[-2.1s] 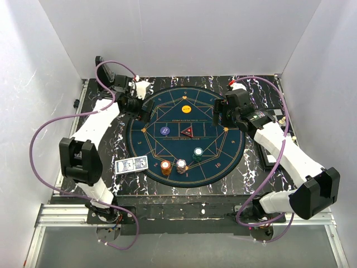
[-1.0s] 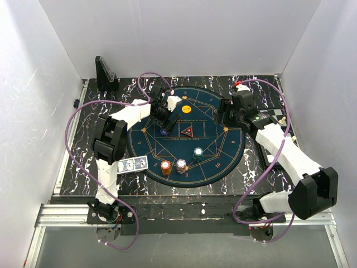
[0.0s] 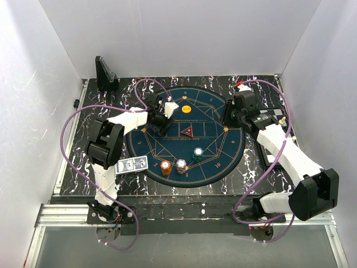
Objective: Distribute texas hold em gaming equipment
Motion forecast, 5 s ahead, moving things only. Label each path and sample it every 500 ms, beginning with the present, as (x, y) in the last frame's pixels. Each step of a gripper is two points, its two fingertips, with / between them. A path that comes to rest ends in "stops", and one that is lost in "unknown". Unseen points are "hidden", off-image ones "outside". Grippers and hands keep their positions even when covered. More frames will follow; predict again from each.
yellow round blind button: (186, 109) (186, 109) (186, 109) hidden (186, 108) (185, 107) (185, 107) (185, 104) (185, 102) (185, 100) hidden
robot's left gripper: (159, 129)/(164, 134) (131, 130)/(137, 133) (131, 124)/(146, 130) (131, 119)/(146, 123) (128, 118)/(143, 123) (125, 116)/(141, 122) (122, 112)/(138, 117) (121, 112)/(137, 116) (119, 112)/(136, 116) (119, 113)/(135, 116) (112, 115)/(129, 117)
robot's right gripper: (220, 119)/(227, 120) (216, 119)/(222, 120) (190, 113)/(194, 114) (182, 114)/(185, 114) (184, 112)/(188, 112) (191, 103)/(195, 104) (187, 111)/(190, 113) (182, 108)/(185, 112) (183, 102)/(186, 107) (185, 103)/(191, 108) (171, 127)/(183, 124)

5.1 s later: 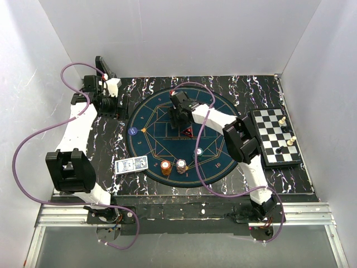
red triangular all-in marker: (188, 132) (197, 140) (205, 148) (205, 148) (205, 148) (212, 154) (216, 156) (216, 156) (216, 156) (216, 156) hidden
robot's left gripper: (111, 116)/(129, 119) (109, 118)/(127, 120) (107, 117)/(125, 120) (107, 118)/(125, 120) (105, 118)/(124, 120) (105, 117)/(123, 121) (106, 117)/(124, 121) (114, 122)/(114, 122) (101, 126)/(120, 129) stops
robot's right gripper: (174, 127)/(184, 124) (193, 138)/(202, 136) (211, 143)/(220, 143) (203, 141)/(217, 140) (197, 145)/(209, 143) (211, 146)/(222, 146) (216, 140)/(229, 139) (182, 133)/(182, 133) (157, 165)/(170, 156) (158, 172)/(170, 161) (162, 170)/(170, 163)

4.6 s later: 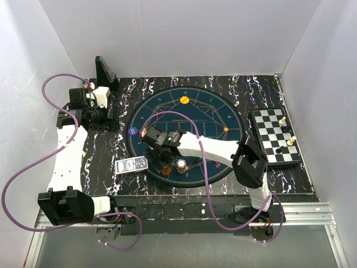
small orange poker chip stack: (166, 165) (166, 165) (163, 160) (151, 149) (143, 142) stops
robot's left gripper: (100, 126)/(119, 128) (100, 125)/(119, 128) (99, 126)/(119, 128) (100, 130)/(119, 130) (103, 131)/(121, 130) (102, 132)/(119, 131) (97, 134)/(115, 133) (96, 135)/(114, 135) stops
robot's right gripper: (159, 170)/(170, 161) (162, 170)/(169, 164) (159, 164)/(166, 158) (137, 142)/(145, 137) (136, 142)/(143, 137) (132, 143)/(143, 136) (146, 138)/(160, 130) (154, 167)/(166, 154) (158, 170)/(170, 157) (160, 173)/(170, 162) (162, 172)/(168, 165)

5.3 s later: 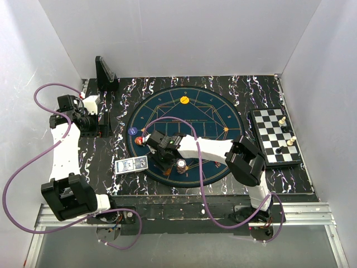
small orange poker chip stack: (166, 167) (173, 137) (192, 110) (194, 106) stops
robot's left gripper: (96, 135)/(113, 135) (96, 135)/(113, 136) (102, 136)/(118, 138) (105, 137)/(120, 138) (104, 136)/(119, 137) (96, 136)/(113, 138) stops
robot's right gripper: (162, 171)/(168, 165) (166, 130)/(173, 126) (187, 108)/(195, 108) (190, 106)/(197, 106) (186, 105)/(199, 106) (168, 120)/(184, 115) (155, 166)/(168, 155) (157, 173)/(169, 163) (160, 174)/(171, 164) (163, 176)/(172, 168) (165, 176)/(171, 170)

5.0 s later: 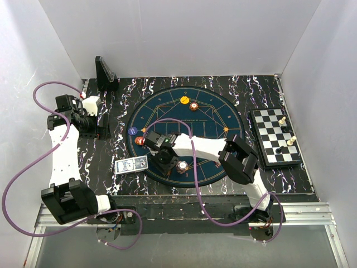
robot's right gripper: (164, 176)/(171, 170) (161, 161)/(168, 156) (202, 127)/(211, 126) (219, 145)/(228, 145) (218, 145)/(229, 146) (212, 131)/(226, 132) (177, 154)/(195, 148) (173, 165)/(190, 159) (174, 171)/(189, 165) (177, 170)/(186, 167) (177, 163)/(186, 160)

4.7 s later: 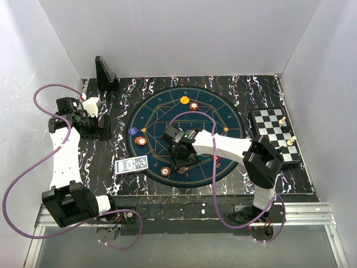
grey and white poker chips: (182, 165) hidden (159, 137) (155, 136) (153, 138) stops
robot's left gripper: (94, 136)/(113, 138) (95, 137)/(113, 139) (99, 137)/(116, 138) stops
robot's right gripper: (178, 169)/(186, 166) (169, 150)/(178, 147) (154, 139)/(162, 137) (150, 138)/(158, 136) (146, 138)/(158, 135) (152, 132)/(165, 130) (167, 150)/(183, 144) (173, 166)/(188, 160) (175, 171)/(188, 166) stops

